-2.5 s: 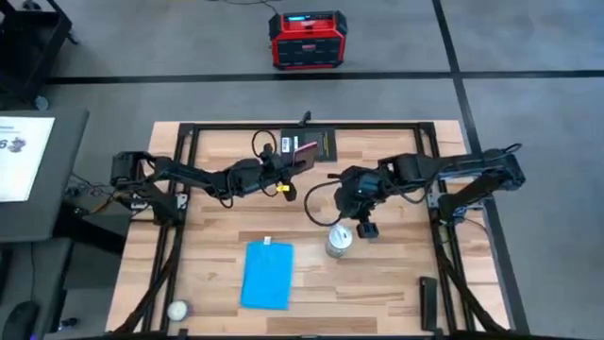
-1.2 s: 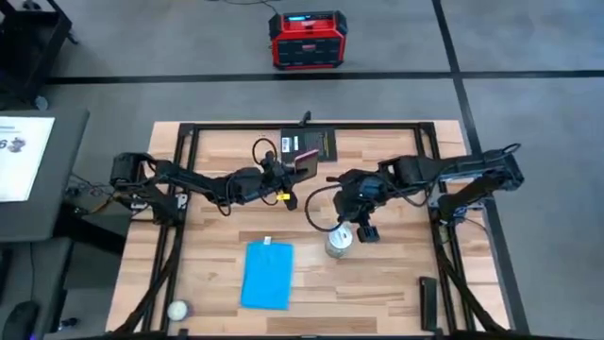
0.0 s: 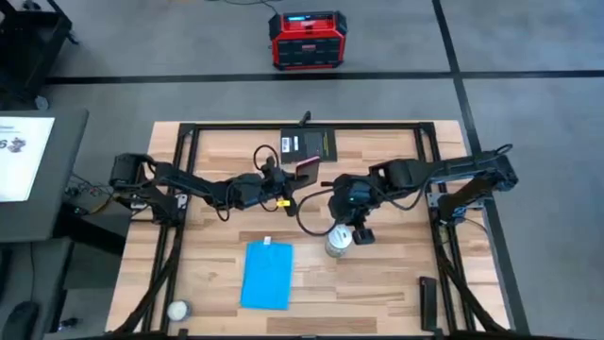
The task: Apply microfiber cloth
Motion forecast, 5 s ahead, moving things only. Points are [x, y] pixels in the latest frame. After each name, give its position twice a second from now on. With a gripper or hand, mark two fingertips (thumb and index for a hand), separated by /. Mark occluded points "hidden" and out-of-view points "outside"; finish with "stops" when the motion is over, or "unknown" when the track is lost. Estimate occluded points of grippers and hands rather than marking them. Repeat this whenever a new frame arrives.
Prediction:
pink smartphone: [307, 173] [309, 178] [310, 180] [310, 180] [307, 177] [283, 175] [277, 188] [276, 200] [275, 203] [274, 206] [274, 210]
left gripper: [309, 178]/[306, 173] [311, 182]/[308, 178] [311, 185]/[309, 180] [311, 185]/[309, 180] [308, 183]/[306, 177] [286, 179]/[283, 174] [280, 191]/[277, 186] [279, 203]/[277, 199] [277, 207]/[276, 202] [277, 209]/[275, 204] [277, 213]/[275, 208]
right gripper: [334, 205]/[333, 201] [334, 205]/[333, 201] [334, 205]/[333, 201] [334, 205]/[333, 201] [330, 208]/[330, 205] [346, 195]/[346, 192] [372, 195]/[372, 193] [367, 233]/[367, 231] [349, 261]/[349, 259] [333, 262]/[333, 260] [331, 251]/[331, 248]

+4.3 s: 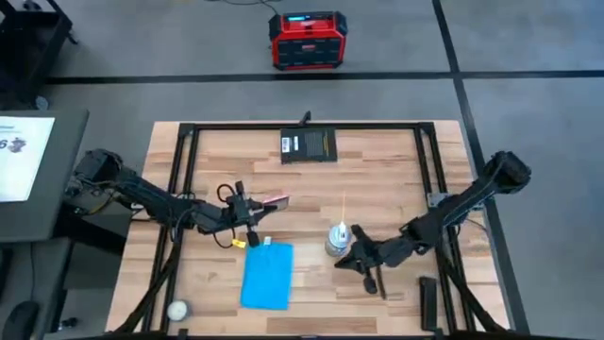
pink smartphone: [275, 204] [274, 208] [273, 210] [269, 209] [266, 208] [264, 208] [260, 206] [259, 204] [257, 203] [253, 201] [250, 200]
spray can with straw: [338, 242] [335, 237] [333, 229] [323, 226] [304, 240] [293, 251] stops
left gripper: [277, 208]/[276, 203] [277, 211]/[275, 207] [275, 213]/[274, 209] [271, 212]/[270, 208] [268, 211]/[266, 207] [266, 211]/[264, 207] [261, 208]/[260, 204] [261, 208]/[259, 203] [259, 207]/[257, 202] [256, 204]/[253, 199] [253, 203]/[251, 198]
right gripper: [334, 266]/[334, 264] [332, 255]/[332, 253] [328, 245]/[328, 242] [319, 252]/[322, 234] [310, 268]/[316, 229] [311, 265]/[314, 224] [312, 261]/[314, 226] [310, 258]/[311, 226] [310, 254]/[310, 225] [311, 252]/[310, 225] [312, 250]/[310, 228]

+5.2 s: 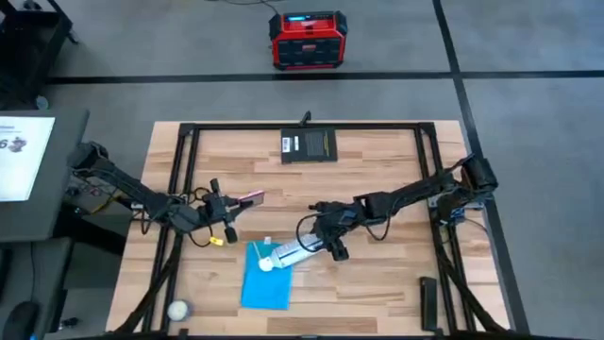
spray can with straw: [293, 251] [293, 253] [293, 260] [293, 260] [293, 260] [293, 261] [291, 263] [288, 263] [289, 264] [295, 268] [297, 271]
blue microfiber cloth: [267, 275] [266, 276] [268, 280] [268, 280] [268, 280] [268, 280] [266, 283] stops
right gripper: [313, 248]/[310, 230] [312, 256]/[305, 233] [303, 262]/[293, 238] [302, 263]/[293, 240] [301, 265]/[293, 242] [300, 267]/[293, 244] [298, 267]/[291, 246] [298, 268]/[291, 247] [299, 271]/[291, 249] [301, 273]/[294, 252] [300, 278]/[293, 256]

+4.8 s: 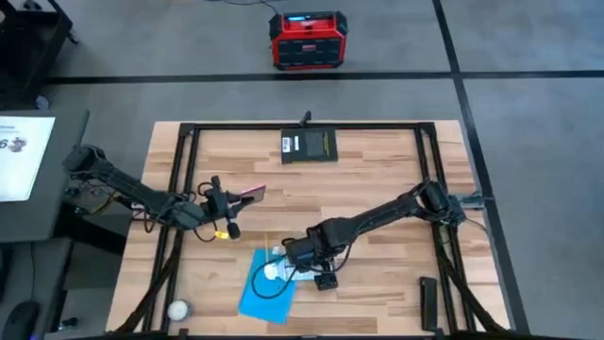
spray can with straw: [298, 270] [295, 273] [284, 265] [279, 251] [302, 210] [334, 200] [347, 195] [338, 201] [337, 211] stops
right gripper: [303, 275]/[295, 253] [294, 282]/[289, 262] [288, 276]/[284, 254] [285, 263]/[285, 241] [307, 224]/[314, 202] [328, 211]/[344, 198] [333, 204]/[355, 197] [324, 210]/[346, 203] [323, 220]/[345, 211] stops

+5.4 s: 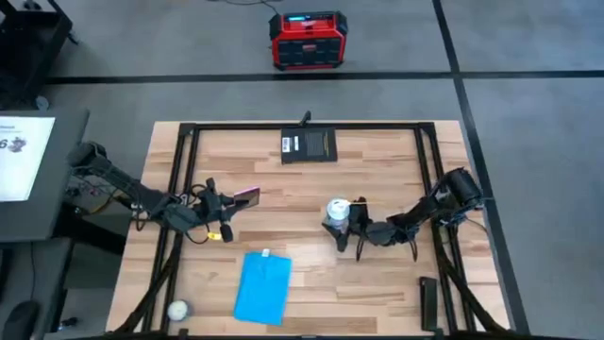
right gripper: [322, 224]/[343, 210] [326, 239]/[340, 226] [330, 255]/[336, 243] [321, 264]/[321, 256] [303, 264]/[302, 256] [297, 270]/[293, 254] [286, 278]/[280, 259] [280, 281]/[274, 261] [277, 287]/[271, 265] [281, 295]/[274, 271] [278, 286]/[276, 277]

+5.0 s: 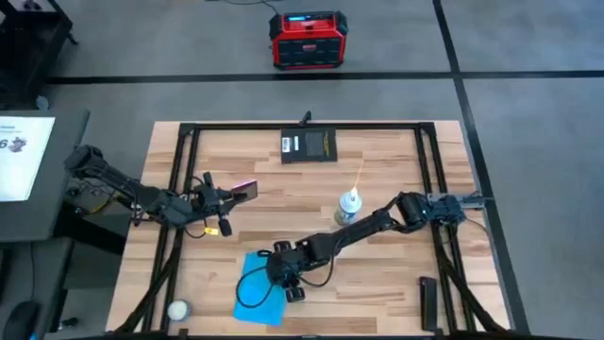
pink smartphone: [244, 192] [245, 193] [247, 198] [250, 204] stops
blue microfiber cloth: [262, 288] [261, 274] [258, 247] [256, 231] [253, 229] [251, 227] [252, 228] [252, 229] [253, 230] [255, 234] [255, 222]
left gripper: [247, 195]/[245, 190] [248, 196]/[246, 192] [250, 200]/[248, 199] [251, 204]/[250, 207] stops
right gripper: [278, 286]/[276, 277] [274, 270]/[274, 266] [268, 242]/[268, 238] [264, 221]/[264, 218] [260, 213]/[260, 209] [255, 205]/[255, 201] [255, 206]/[255, 202] [256, 207]/[256, 203] [257, 208]/[257, 204] [260, 212]/[260, 208] [262, 200]/[263, 196]
human hand: outside outside outside outside outside [245, 39]/[241, 49] [344, 60]/[337, 68] [442, 81]/[433, 88] [540, 102]/[529, 107] outside outside

